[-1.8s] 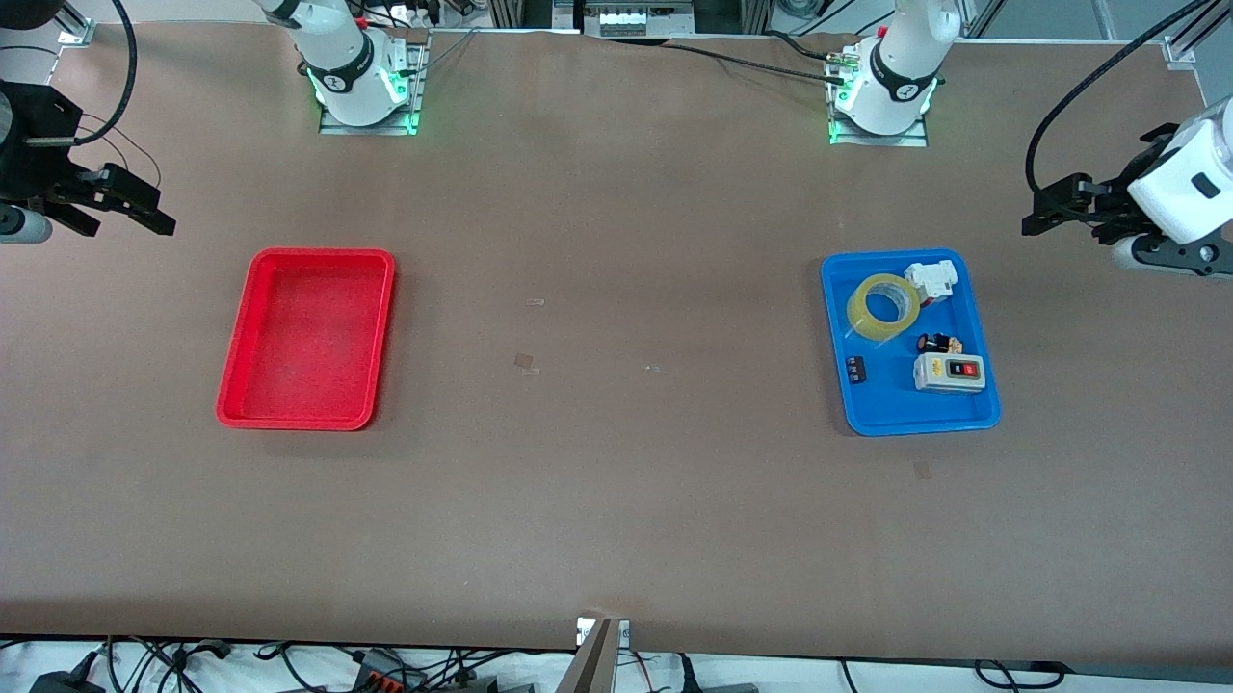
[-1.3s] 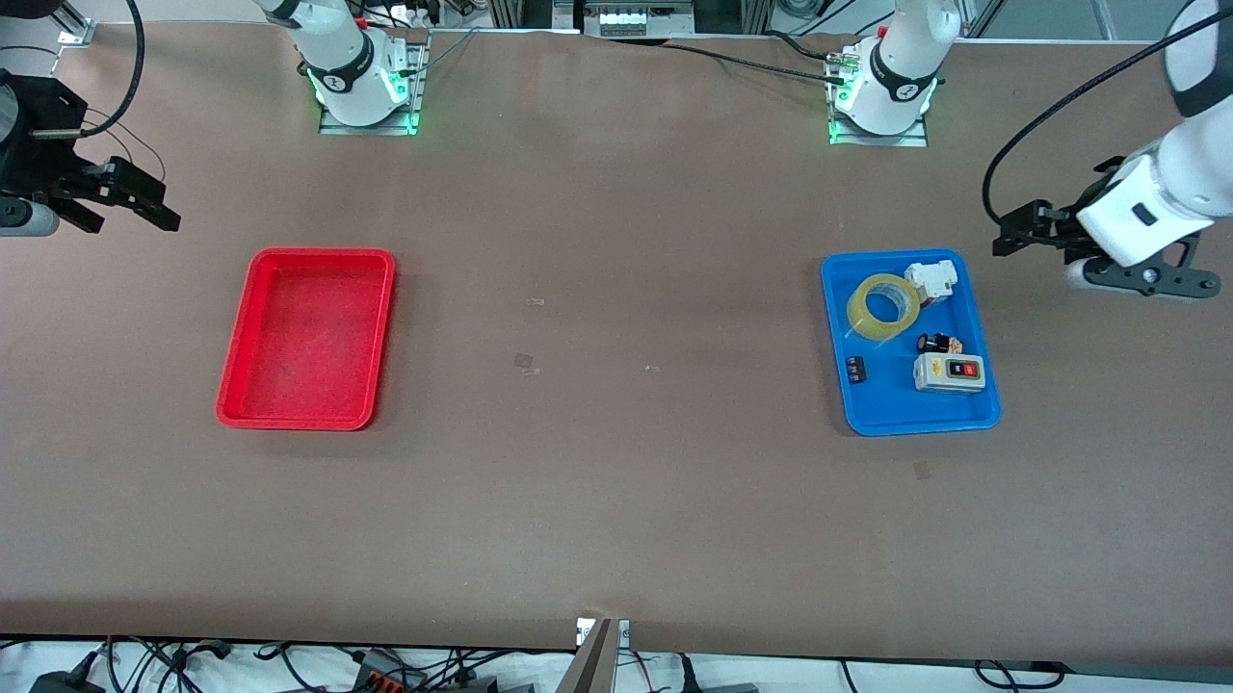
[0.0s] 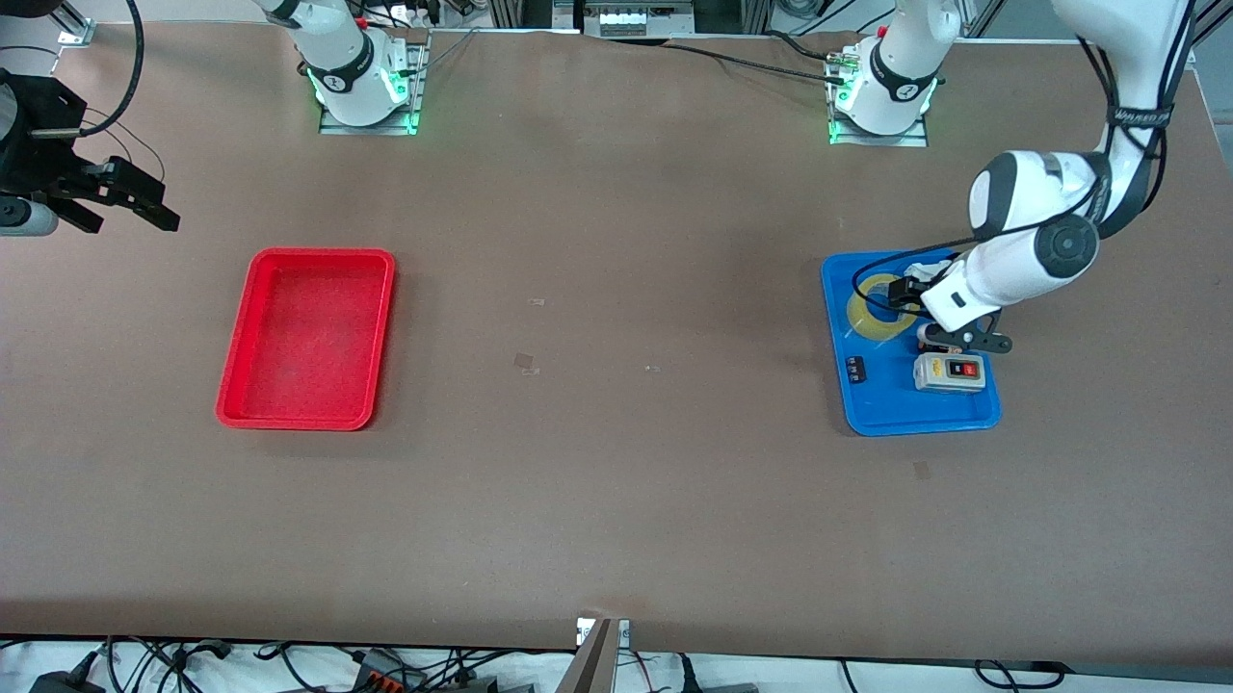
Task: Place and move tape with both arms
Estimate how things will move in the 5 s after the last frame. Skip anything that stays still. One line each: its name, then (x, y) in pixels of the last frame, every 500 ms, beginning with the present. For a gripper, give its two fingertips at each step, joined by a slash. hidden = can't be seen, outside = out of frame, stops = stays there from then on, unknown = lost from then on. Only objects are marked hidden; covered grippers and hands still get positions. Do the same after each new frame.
yellow tape roll: (882, 308) (882, 308) (881, 310) (878, 319) (757, 318) (636, 316) (575, 314) stops
robot's left gripper: (896, 301)/(946, 310) (894, 305)/(928, 312) (910, 309)/(918, 310) (911, 317)/(920, 318) (743, 317)/(752, 316) (607, 307)/(615, 304) (587, 312)/(628, 298) (733, 327)/(788, 299) (935, 289)/(997, 279) (1069, 222)/(1153, 230) (1065, 217)/(1150, 226)
robot's right gripper: (88, 219)/(164, 220) (88, 219)/(164, 220) (88, 219)/(164, 220) (88, 219)/(164, 219) (103, 225)/(179, 224) (167, 260)/(236, 256) (235, 280)/(300, 270) (345, 307)/(405, 297) (492, 322)/(546, 315) (518, 319)/(569, 311) (527, 316)/(576, 309)

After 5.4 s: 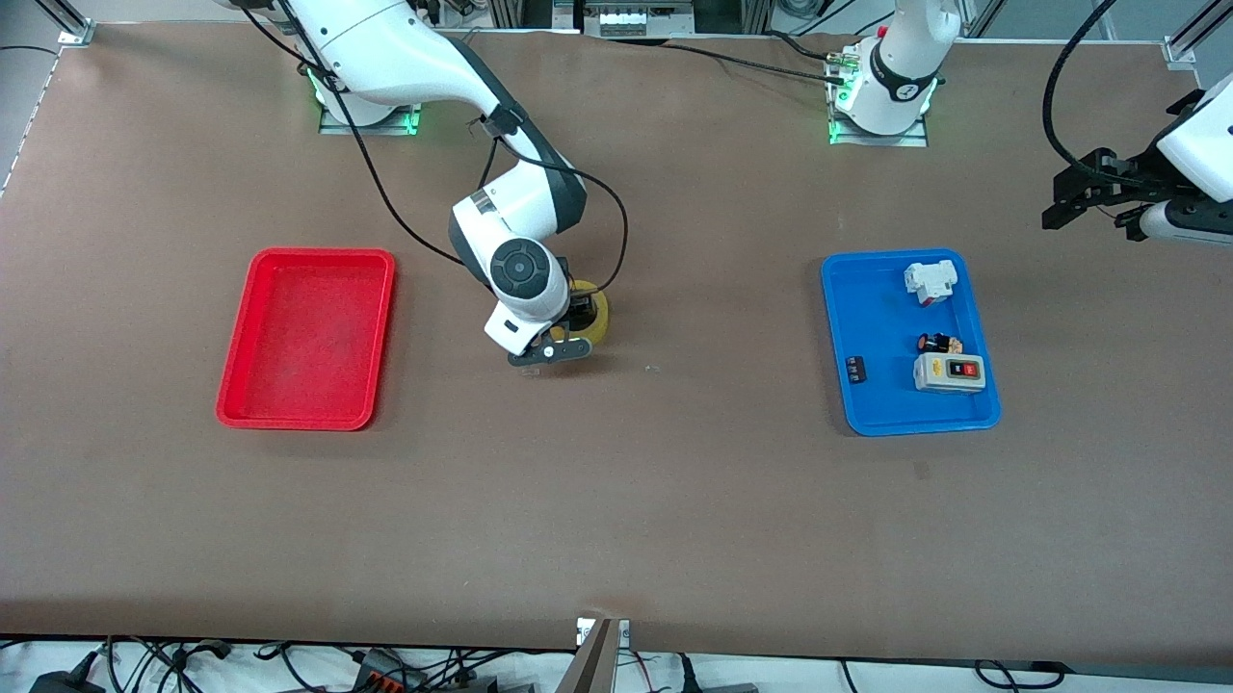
yellow tape roll: (576, 314) (566, 331) (489, 333) (403, 333) (317, 333) stops
robot's left gripper: (1057, 217)/(1142, 228) (1064, 211)/(1149, 221) (1091, 213)/(1175, 221) (1100, 224)/(1189, 232) (1082, 217)/(1170, 226) stops
robot's right gripper: (529, 320)/(574, 313) (535, 327)/(547, 326) (359, 336)/(372, 338) (246, 327)/(258, 330) (270, 323)/(281, 325) (247, 321)/(289, 327) (136, 291)/(204, 295) (104, 302)/(179, 305) (67, 317)/(144, 319) (96, 281)/(169, 283) (102, 255)/(175, 257)

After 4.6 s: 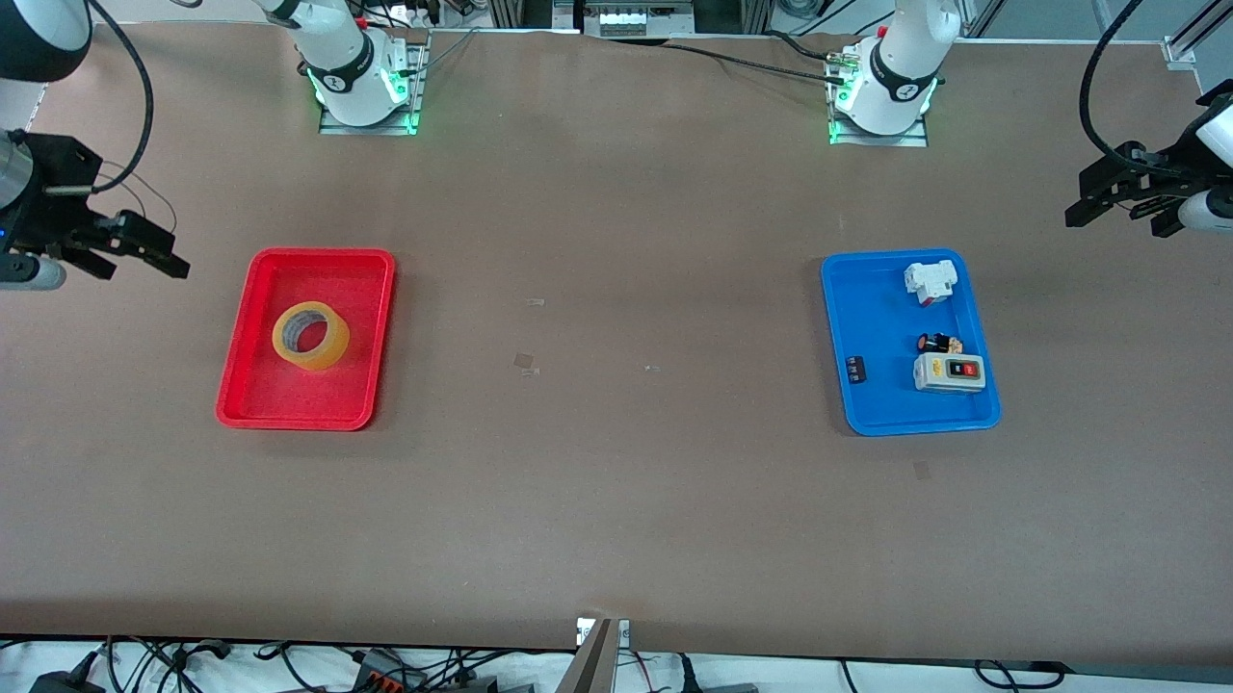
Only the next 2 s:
robot's right gripper: (101, 266)/(174, 268) (100, 254)/(174, 256) (96, 252)/(170, 255) (93, 245)/(166, 248) (93, 235)/(166, 237)

